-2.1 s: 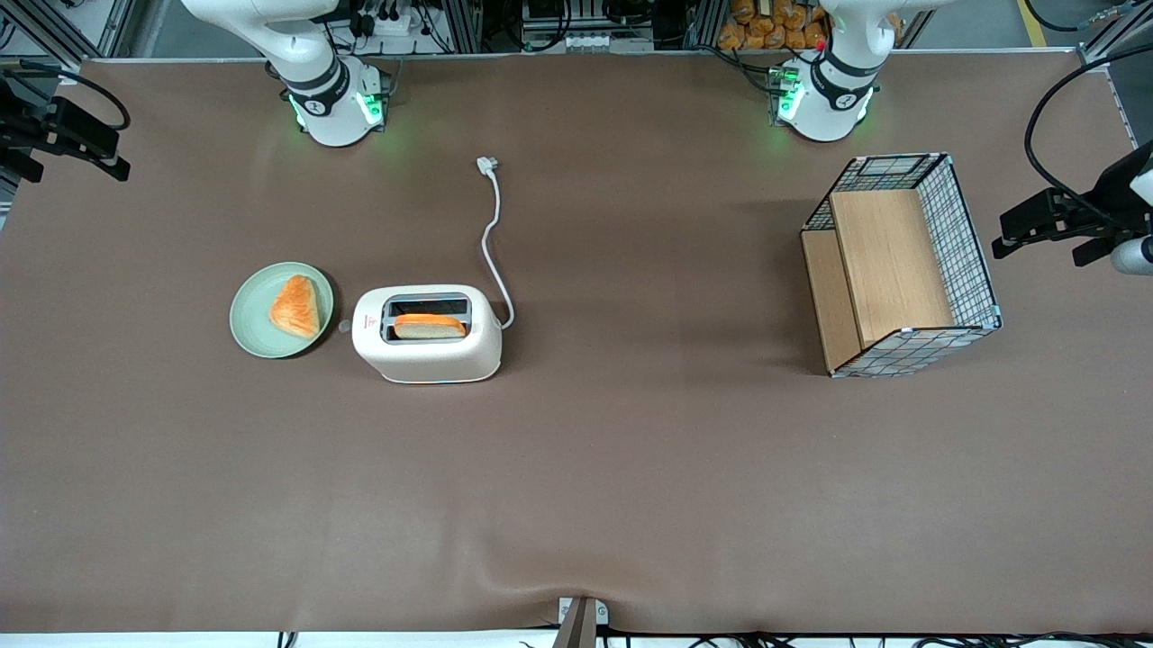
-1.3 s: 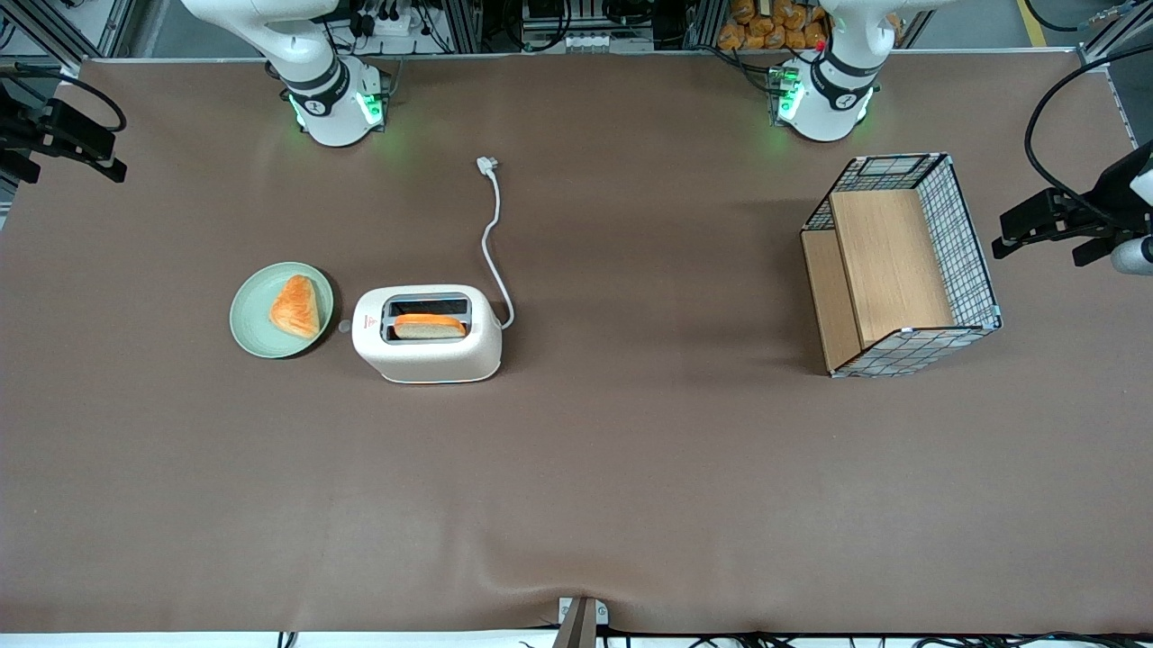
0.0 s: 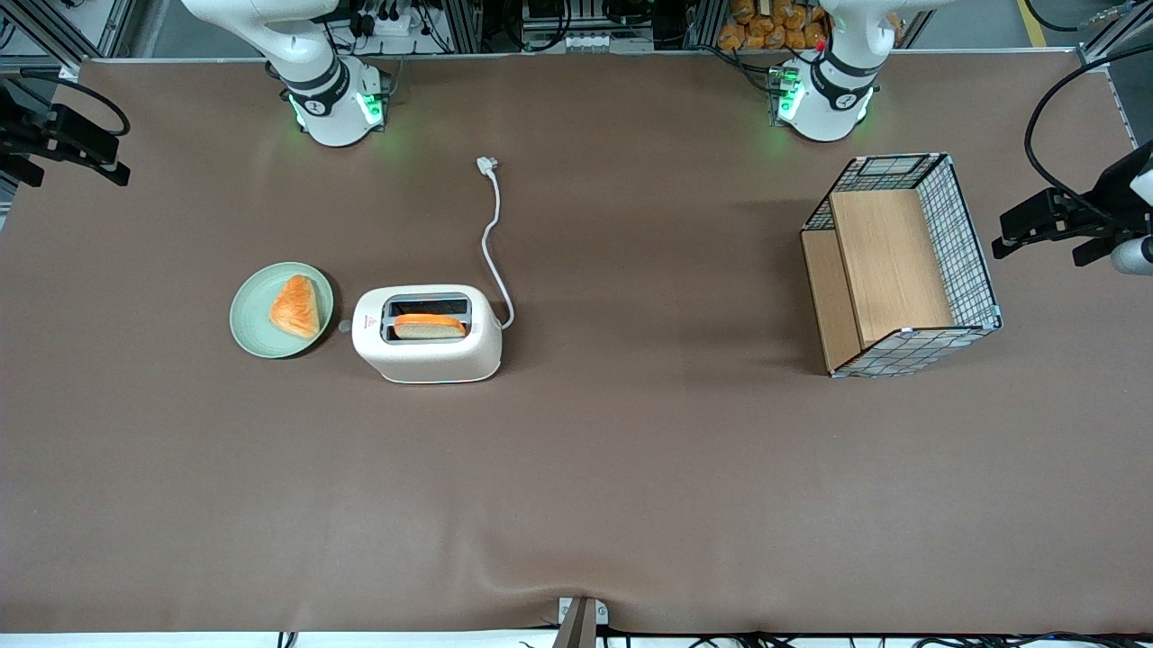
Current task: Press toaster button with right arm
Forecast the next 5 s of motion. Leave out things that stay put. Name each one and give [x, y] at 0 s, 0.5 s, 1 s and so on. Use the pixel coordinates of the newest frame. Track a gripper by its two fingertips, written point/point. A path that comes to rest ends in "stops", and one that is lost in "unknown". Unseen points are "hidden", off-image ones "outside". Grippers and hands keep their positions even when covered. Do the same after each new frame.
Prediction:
gripper: [47, 181]/[126, 179] [47, 180]/[126, 179] [47, 180]/[126, 179] [47, 180]/[126, 179] [47, 180]/[126, 179] [47, 181]/[126, 179] [52, 185]/[130, 183] [57, 187]/[134, 185] [133, 205]/[148, 203] [196, 256]/[197, 256] [243, 272]/[243, 272]

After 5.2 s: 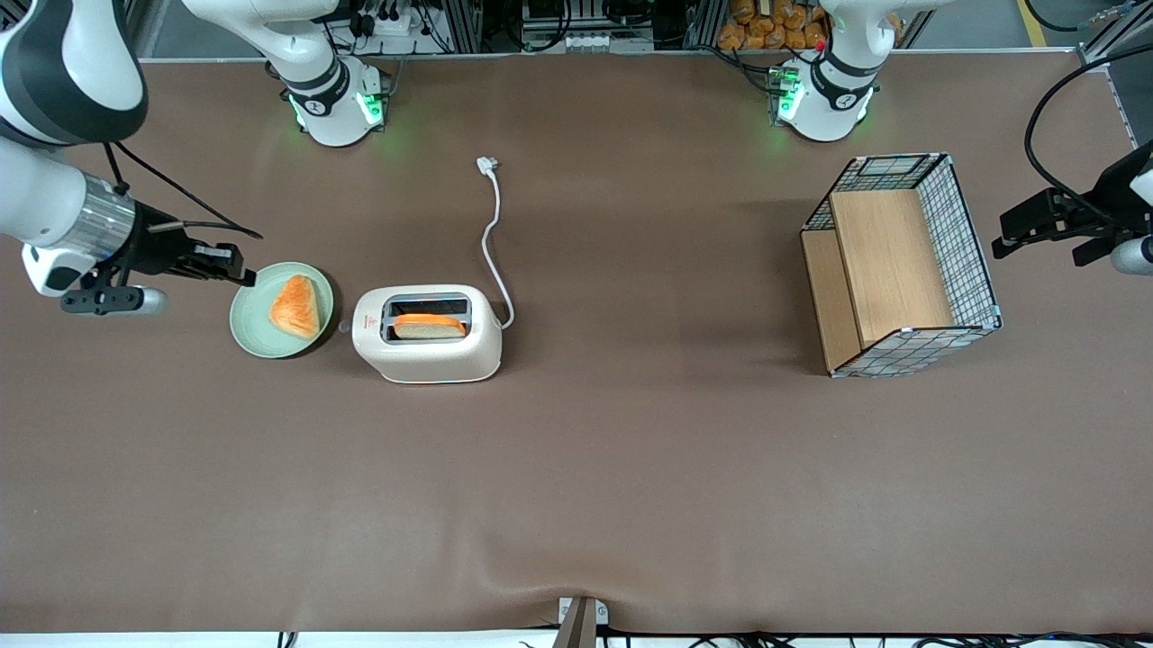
gripper: [253, 279]/[253, 279] [290, 290]/[290, 290] [303, 299]/[304, 299] [317, 313]/[317, 313] [330, 320]/[330, 320] [335, 322]/[335, 322] [347, 324]/[347, 324] [349, 326]/[350, 326] stops

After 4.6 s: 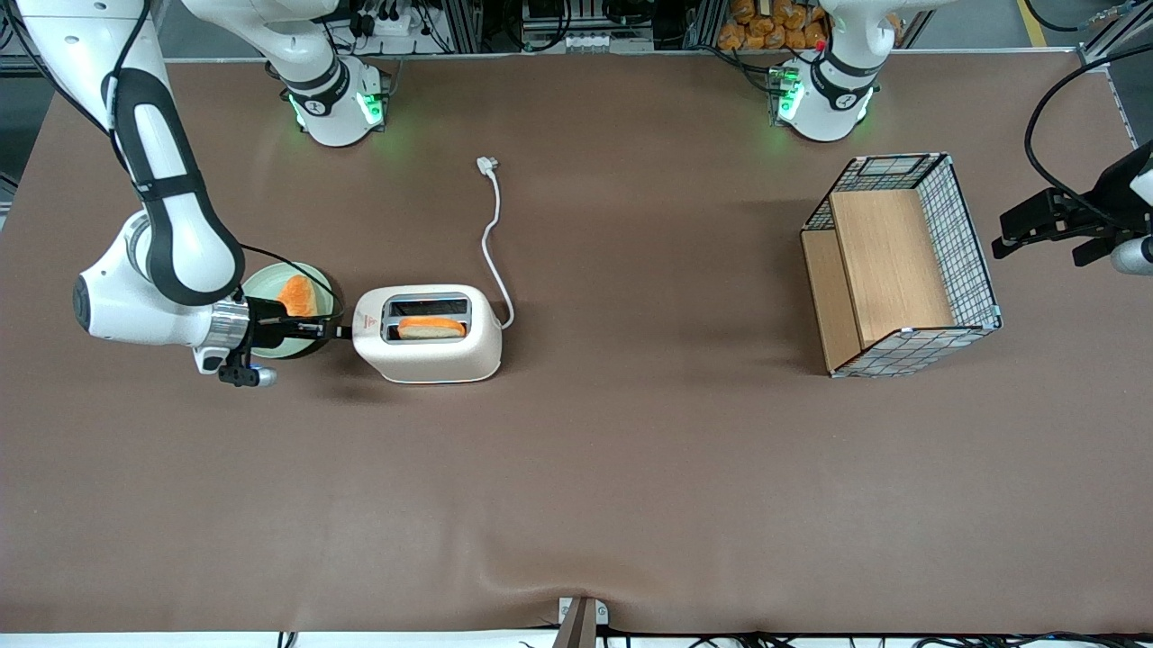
gripper: [351, 332]/[351, 332] [355, 334]/[355, 334] [358, 336]/[358, 336] [359, 333]/[360, 333] [339, 329]/[339, 329] [284, 318]/[284, 318] [244, 311]/[244, 311] [217, 300]/[218, 300] [153, 268]/[182, 267] [98, 243]/[163, 241] [61, 220]/[134, 218]

